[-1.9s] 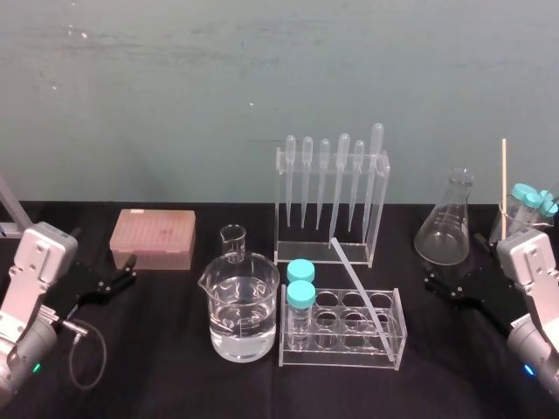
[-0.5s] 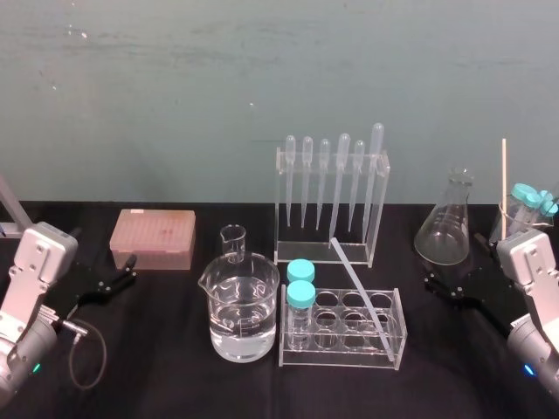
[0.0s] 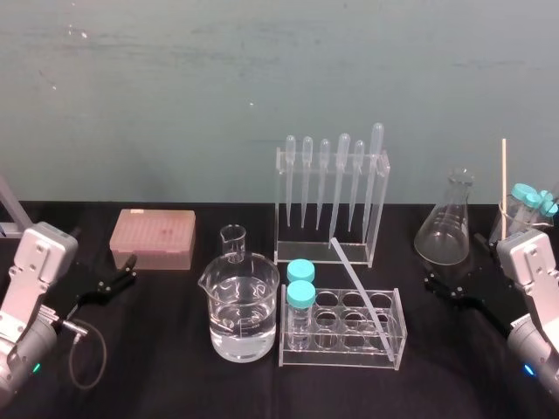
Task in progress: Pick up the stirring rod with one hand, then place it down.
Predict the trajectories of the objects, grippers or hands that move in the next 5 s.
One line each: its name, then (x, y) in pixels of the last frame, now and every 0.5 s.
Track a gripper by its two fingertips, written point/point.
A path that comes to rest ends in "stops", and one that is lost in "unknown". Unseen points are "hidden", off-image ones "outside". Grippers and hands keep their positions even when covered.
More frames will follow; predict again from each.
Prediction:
translucent white stirring rod: (362, 299) (362, 299) (362, 299) (362, 299) (362, 299) (362, 299) (364, 299) (369, 288) (380, 258) (396, 224) (408, 205)
robot's right gripper: (424, 262)/(472, 237) (428, 259)/(476, 235) (417, 222)/(469, 193) (338, 268)/(372, 231) (323, 282)/(353, 251) (324, 282)/(353, 252) (328, 275)/(347, 256) (338, 269)/(343, 264) (344, 259)/(347, 256) (390, 176)/(394, 173) (401, 171)/(405, 169)

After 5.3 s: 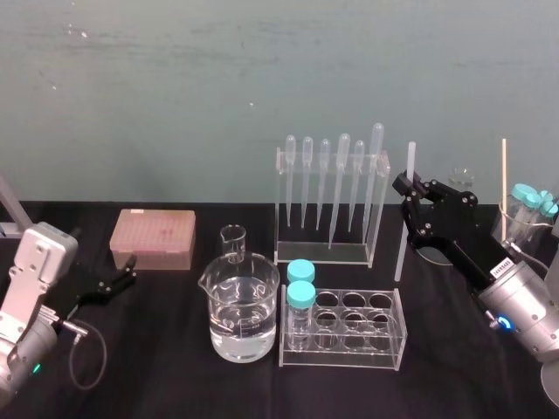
translucent white stirring rod: (406, 211) (406, 211) (406, 211) (406, 211) (406, 211) (406, 211) (406, 211) (404, 222) (399, 239) (384, 254) (373, 273)
robot's right gripper: (398, 175)/(402, 172) (398, 174)/(402, 172) (398, 174)/(402, 172) (398, 174)/(402, 172) (399, 174)/(402, 172) (398, 174)/(402, 172) (398, 174)/(402, 172) (395, 180)/(400, 178) (386, 204)/(390, 201) (369, 217)/(373, 214) (353, 238)/(356, 235)

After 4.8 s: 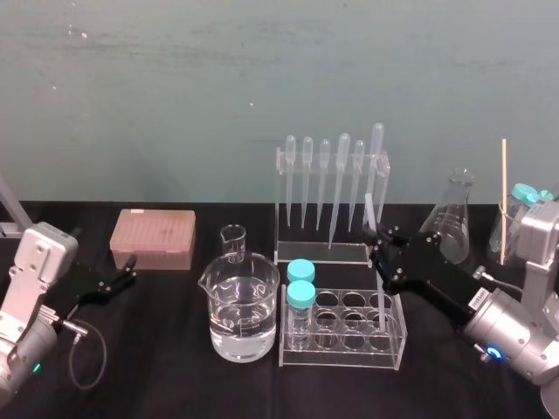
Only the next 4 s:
translucent white stirring rod: (377, 263) (368, 287) (368, 292) (367, 295) (366, 297) stops
robot's right gripper: (362, 226)/(365, 223) (347, 254)/(350, 251) (347, 264)/(350, 261) (345, 264)/(350, 258) (334, 270)/(354, 248) (335, 253)/(371, 218) (412, 207)/(458, 188) (423, 264)/(468, 247) (423, 262)/(468, 245)

